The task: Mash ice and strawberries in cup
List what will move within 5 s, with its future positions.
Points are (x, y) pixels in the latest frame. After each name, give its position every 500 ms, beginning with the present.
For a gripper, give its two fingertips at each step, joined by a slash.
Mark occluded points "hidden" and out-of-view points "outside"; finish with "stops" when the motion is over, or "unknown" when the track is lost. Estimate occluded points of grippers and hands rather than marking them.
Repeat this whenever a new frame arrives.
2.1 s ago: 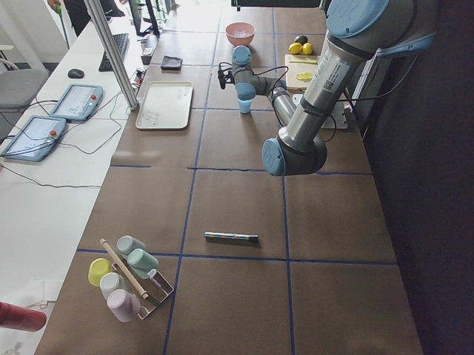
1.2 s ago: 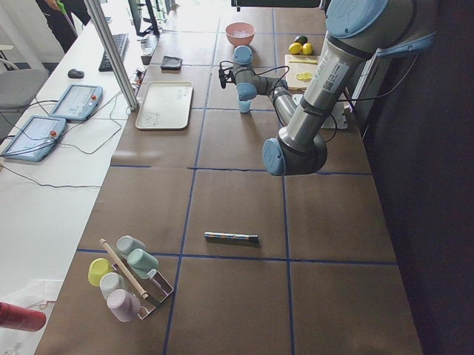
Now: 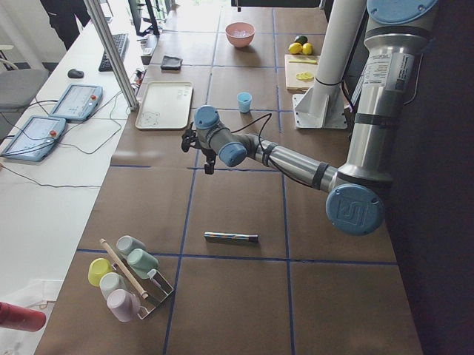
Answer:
steel muddler with black tip: (231, 237) (231, 237) (231, 237) (231, 237) (231, 237) (231, 237) (231, 237) (230, 234) (231, 205) (234, 152) (237, 100)
robot's left gripper: (212, 173)/(216, 154) (198, 224)/(204, 203) (206, 242)/(210, 220) (215, 241)/(218, 220) (222, 243)/(223, 222) (224, 244)/(225, 224) (226, 246)/(227, 228) (226, 242)/(226, 233) (218, 221)/(219, 215) (219, 158)/(222, 152) (229, 97)/(233, 93)

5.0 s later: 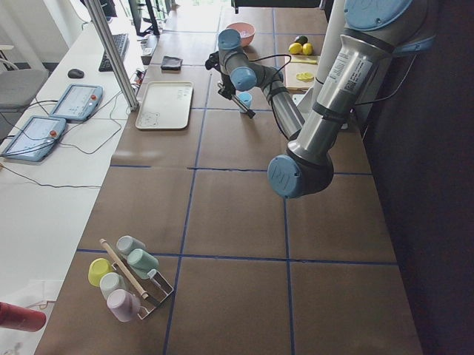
steel muddler with black tip: (237, 101) (238, 88) (238, 75) (240, 71) (242, 75) (244, 79) (246, 82) (247, 78) (248, 74) (247, 71) (243, 70)
robot's left gripper: (229, 98)/(233, 94) (223, 72)/(228, 69) (229, 65)/(234, 63) (237, 66)/(242, 65) (238, 70)/(243, 68) (240, 75)/(244, 73) (243, 78)/(248, 76) (244, 78)/(248, 77) (244, 75)/(249, 73) (245, 61)/(249, 59) (238, 64)/(242, 62)

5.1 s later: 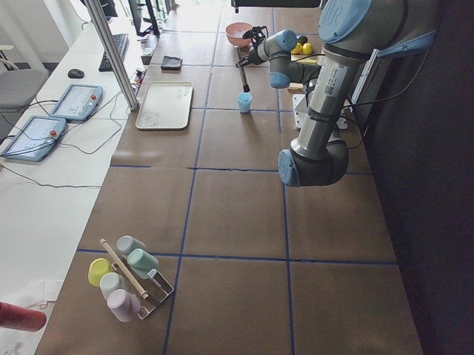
steel muddler with black tip: (242, 70) (232, 94) (233, 130) (234, 165) (229, 189) (224, 214) (223, 218) (222, 222) (221, 226) stops
robot's left gripper: (236, 66)/(240, 64) (225, 93)/(229, 90) (223, 133)/(226, 129) (228, 170)/(229, 165) (220, 205)/(221, 199) (218, 218)/(219, 212) (217, 222)/(217, 216) (215, 228)/(216, 222) (216, 230)/(217, 224) (216, 233)/(217, 221) (210, 230)/(213, 211)

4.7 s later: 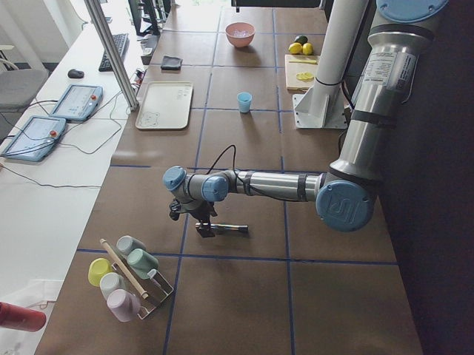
robot's left gripper: (214, 235)/(217, 217) (203, 225)/(207, 205) (191, 226)/(195, 201) (188, 243)/(193, 216) (209, 264)/(214, 237) (219, 268)/(223, 240) (218, 261)/(221, 235) (217, 253)/(221, 227) (217, 242)/(222, 217) (215, 242)/(222, 217) (219, 245)/(226, 220)
robot's right gripper: (237, 12)/(235, 7) (238, 10)/(237, 5) (241, 8)/(239, 2) (243, 6)/(240, 0) stops

